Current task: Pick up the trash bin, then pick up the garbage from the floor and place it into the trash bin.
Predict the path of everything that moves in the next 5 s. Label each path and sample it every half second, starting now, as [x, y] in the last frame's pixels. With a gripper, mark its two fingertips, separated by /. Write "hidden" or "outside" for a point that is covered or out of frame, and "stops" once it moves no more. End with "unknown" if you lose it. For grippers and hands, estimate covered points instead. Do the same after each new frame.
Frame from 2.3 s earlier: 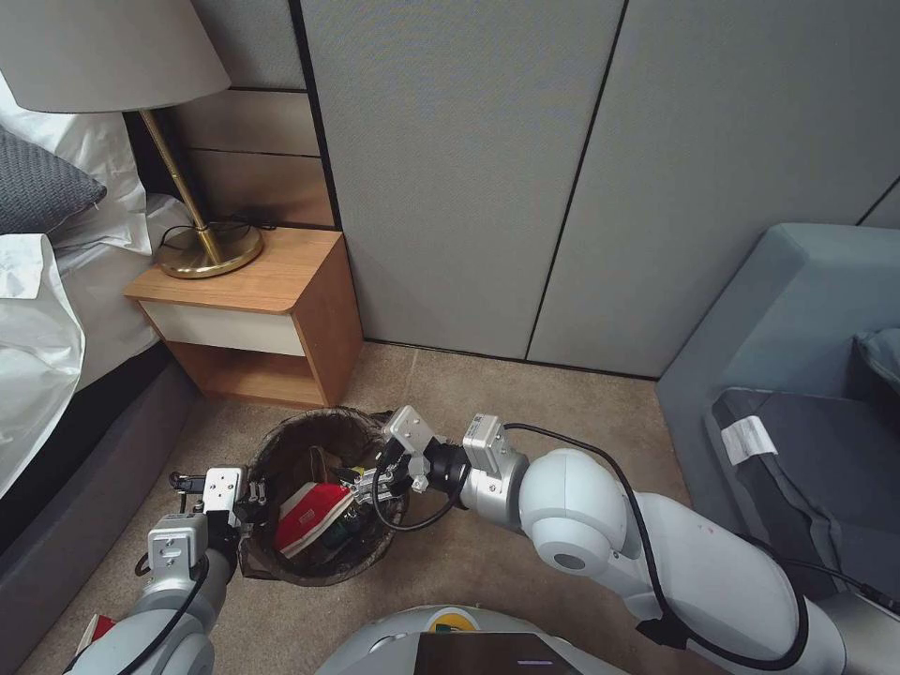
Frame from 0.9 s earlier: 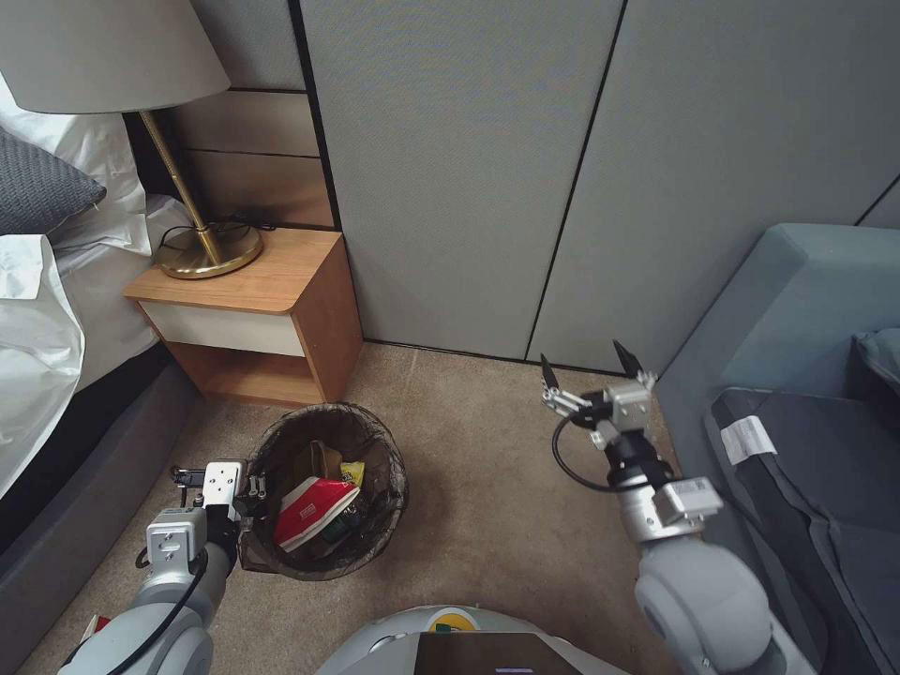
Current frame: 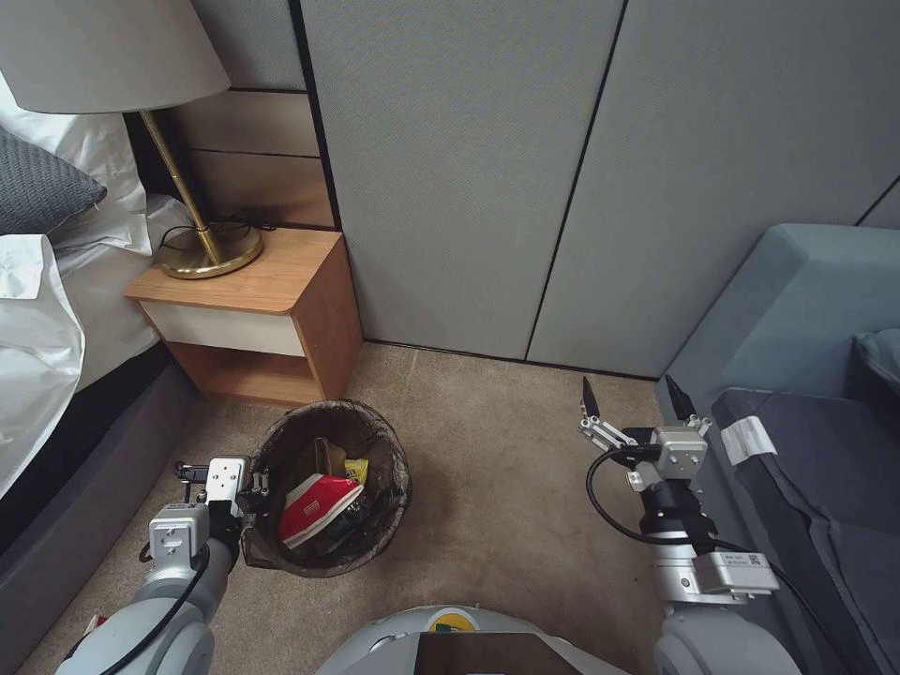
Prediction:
long yellow foil snack wrapper: hidden hidden hidden hidden hidden hidden hidden [401, 477] [425, 477] [450, 478] [472, 480]
flattened red paper cup: [100, 637] [114, 621] [128, 605] hidden hidden hidden [225, 548] [257, 534] hidden hidden hidden
robot's right gripper: [666, 381]/[588, 382] [665, 390]/[587, 390] [664, 390]/[586, 389] [660, 392]/[583, 391] [656, 396]/[580, 395] [654, 397]/[578, 396] stops

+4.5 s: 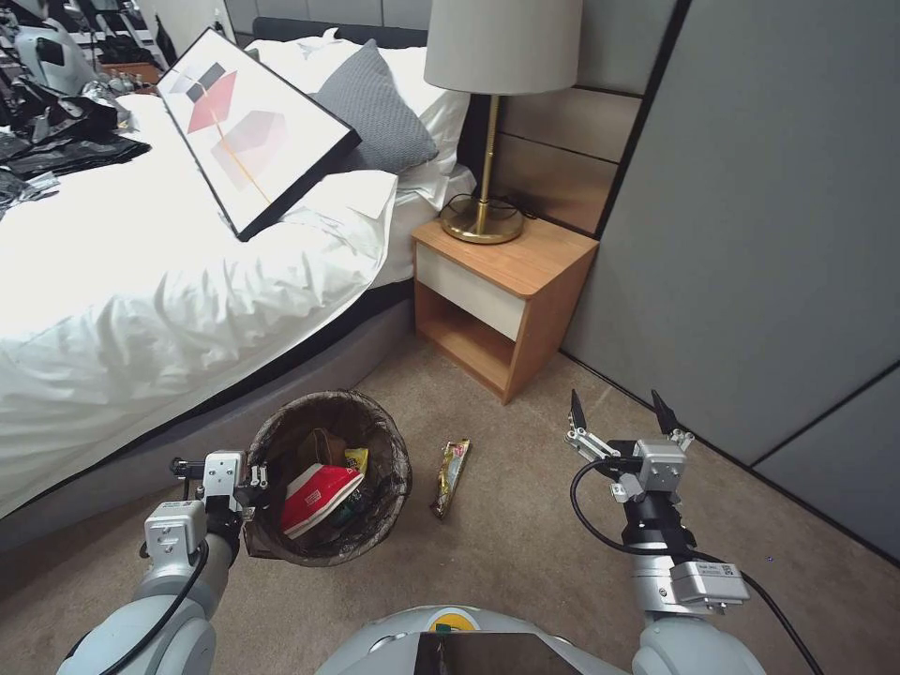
long yellow foil snack wrapper: [450, 478] [472, 480] [486, 482] stops
robot's right gripper: [651, 396]/[576, 394] [649, 396]/[574, 395] [643, 398]/[570, 397] [603, 397]/[543, 394] [561, 401]/[512, 401] [541, 415]/[496, 414] [521, 441]/[478, 437] [510, 462]/[467, 458] [513, 478]/[470, 473] stops

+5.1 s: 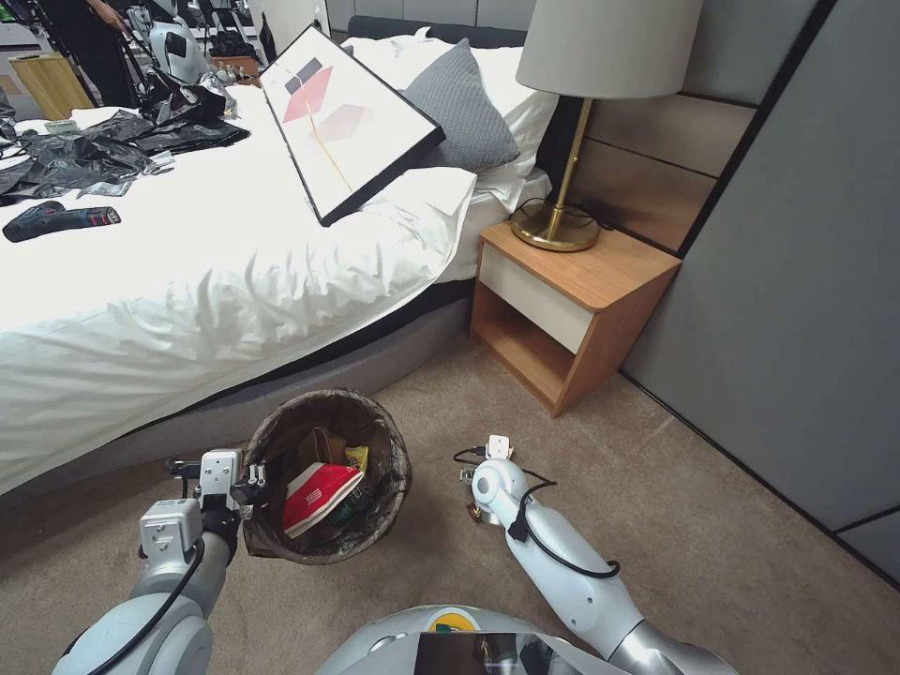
long yellow foil snack wrapper: [489, 482] [490, 482] [491, 482] [494, 481] [498, 436] [514, 375] [487, 327] [428, 349] [367, 385] [347, 426] [343, 439]
robot's right gripper: [510, 482]/[468, 476] [508, 483]/[468, 477] [498, 481]/[477, 478] [489, 478]/[489, 478] [490, 442]/[490, 442] [510, 363]/[510, 363] [478, 317]/[478, 317] [412, 357]/[412, 357] [366, 402]/[366, 402] [345, 441]/[344, 442] [348, 457]/[339, 468]

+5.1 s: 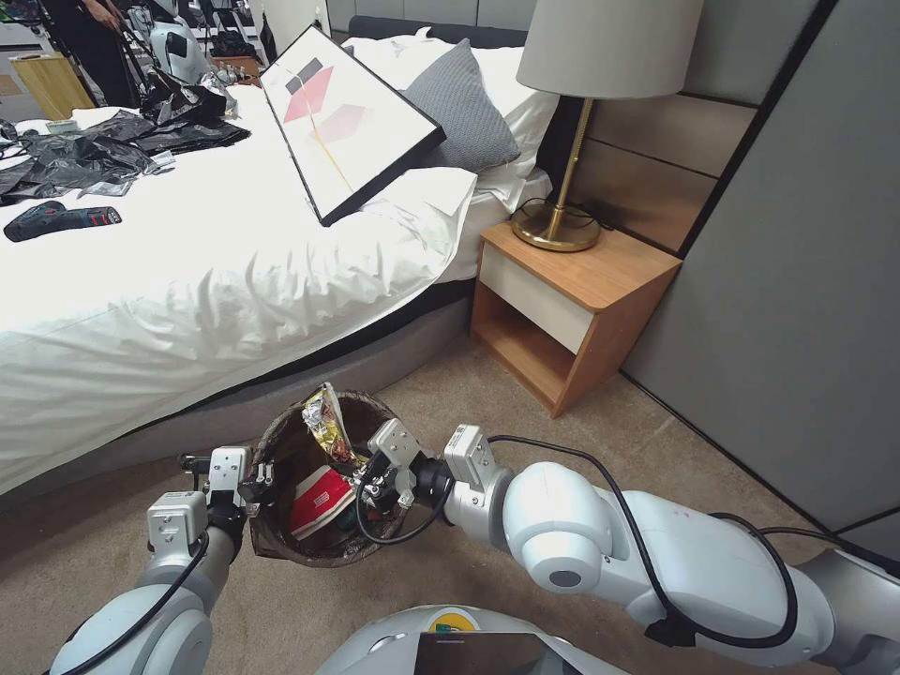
long yellow foil snack wrapper: [342, 442] [318, 491] [314, 499] [310, 502] stops
flattened red paper cup: hidden hidden hidden hidden hidden hidden hidden hidden [419, 444] [437, 444] [463, 446]
robot's right gripper: [351, 453]/[336, 470] [363, 440]/[319, 491] [384, 381]/[333, 428] [502, 309]/[445, 333] [609, 360]/[543, 370] [623, 363]/[553, 368] [622, 365]/[552, 370] [623, 366]/[553, 372] [628, 371]/[556, 376] stops

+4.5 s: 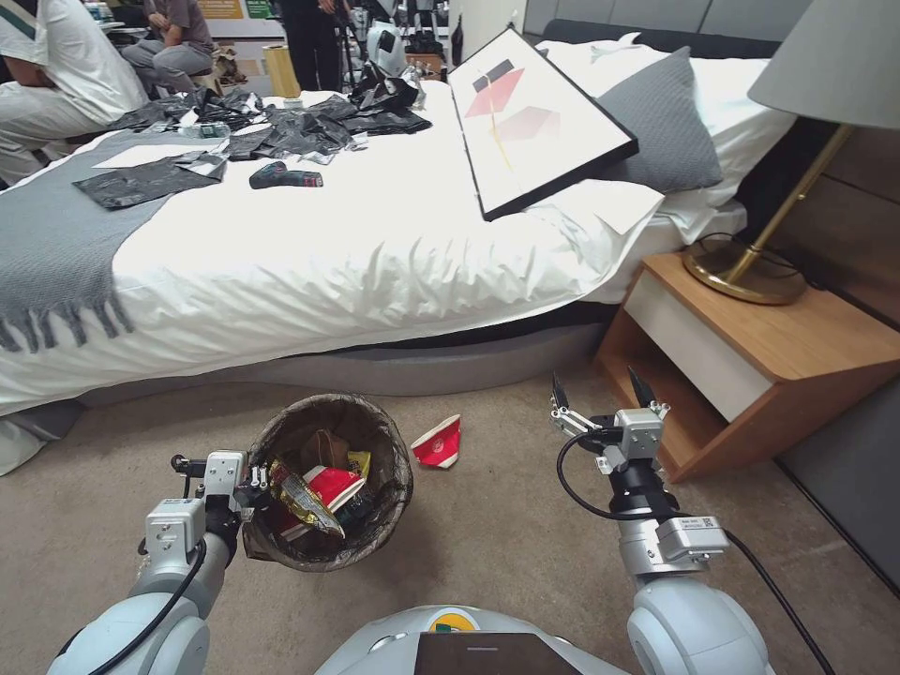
flattened red paper cup: [437, 444] [463, 446] [489, 449] stops
robot's right gripper: [628, 372]/[557, 376] [629, 375]/[559, 378] [628, 376]/[558, 379] [597, 387]/[537, 380] [539, 402]/[493, 388] [513, 422]/[471, 403] [493, 430]/[456, 405] [491, 439]/[456, 413] [498, 442]/[465, 415] stops

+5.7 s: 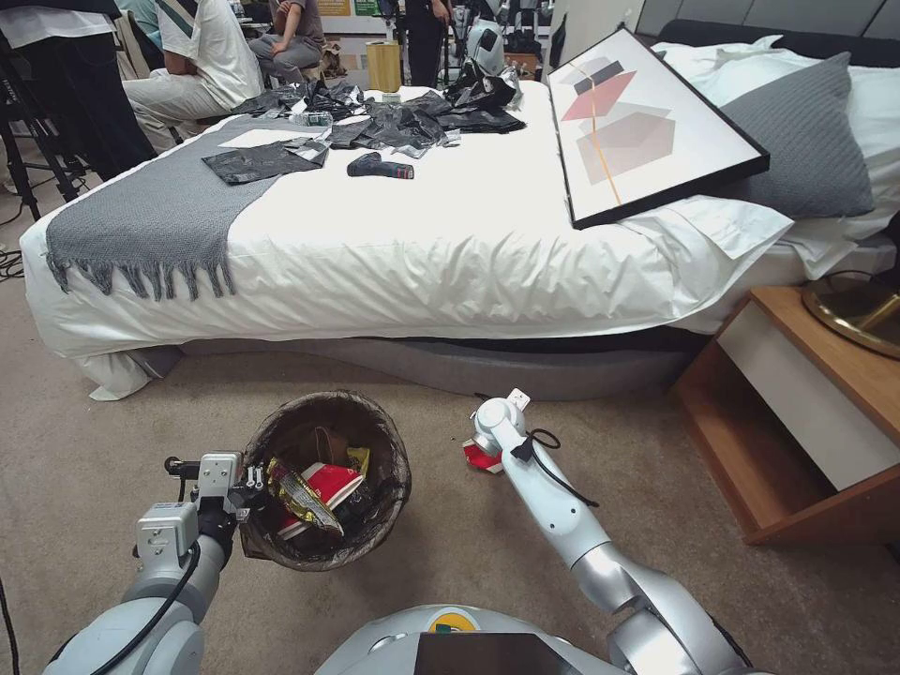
flattened red paper cup: [488, 450] [490, 451] [492, 451] [499, 436] [511, 397] [523, 358] [503, 329] [427, 353] [390, 391] [377, 409] [364, 427]
robot's right gripper: [510, 448]/[478, 422] [506, 450]/[483, 431] [502, 440]/[498, 436] [504, 440]/[504, 440] [523, 411]/[523, 410] [541, 350]/[541, 350] [511, 309]/[511, 309] [434, 332]/[434, 333] [393, 373]/[393, 373] [366, 402]/[366, 402] [352, 422]/[352, 422]

